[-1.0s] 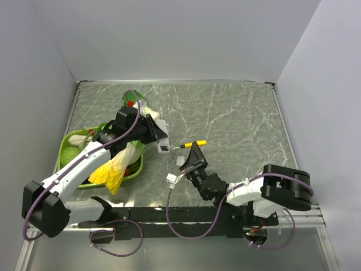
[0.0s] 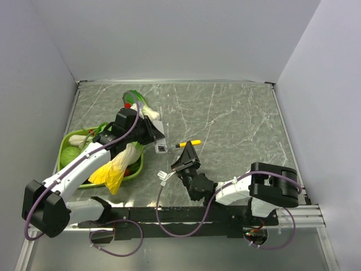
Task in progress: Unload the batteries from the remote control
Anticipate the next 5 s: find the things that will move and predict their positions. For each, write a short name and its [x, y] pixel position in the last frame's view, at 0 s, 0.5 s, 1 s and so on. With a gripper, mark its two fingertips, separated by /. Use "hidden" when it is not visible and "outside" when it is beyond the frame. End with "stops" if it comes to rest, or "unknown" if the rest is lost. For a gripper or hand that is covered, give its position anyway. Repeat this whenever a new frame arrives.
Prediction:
yellow-handled screwdriver: [185, 145] [186, 148] [188, 150] [189, 151] [188, 147] [187, 145] [192, 137] hidden [183, 151] [177, 148] [175, 148]
small black battery: [161, 150] [162, 151] [164, 151] [166, 148] [168, 148] [168, 148] hidden hidden hidden [207, 158] [207, 158]
robot's right gripper: [188, 143]/[187, 142] [190, 148]/[190, 147] [192, 150]/[192, 149] [193, 151]/[194, 150] [191, 150]/[193, 149] [189, 147]/[191, 146] [195, 145]/[197, 143] [194, 160]/[196, 158] [192, 155]/[193, 152] [186, 152]/[187, 149] [184, 153]/[185, 150]

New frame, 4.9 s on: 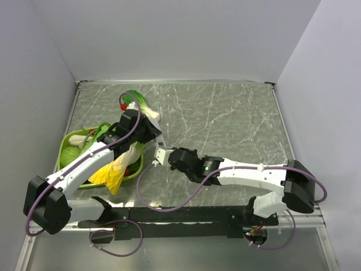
white remote control: [157, 134] [156, 133] [157, 133] [160, 135] [163, 139] [167, 137] [176, 141] [174, 144] stops
yellow-handled screwdriver: [175, 148] hidden hidden hidden hidden hidden [223, 146] stops
small black battery: [161, 143] hidden hidden hidden [200, 147] [201, 142] [202, 138] [202, 134] [203, 131] [203, 127] [204, 124]
robot's left gripper: [158, 134]/[160, 132] [157, 133]/[159, 132] [159, 133]/[161, 131] [162, 136]/[163, 135] [164, 140]/[166, 139] [168, 138]/[170, 137] [178, 141]/[180, 141] [174, 145]/[177, 144] [170, 147]/[178, 146] [166, 143]/[179, 143] [168, 126]/[184, 126]
robot's right gripper: [185, 152]/[185, 150] [184, 153]/[185, 150] [184, 154]/[185, 151] [186, 158]/[187, 155] [188, 162]/[190, 160] [202, 153]/[205, 152] [221, 148]/[223, 147] [221, 149]/[223, 149] [223, 150]/[225, 150] [220, 153]/[228, 153] [216, 143]/[234, 142]

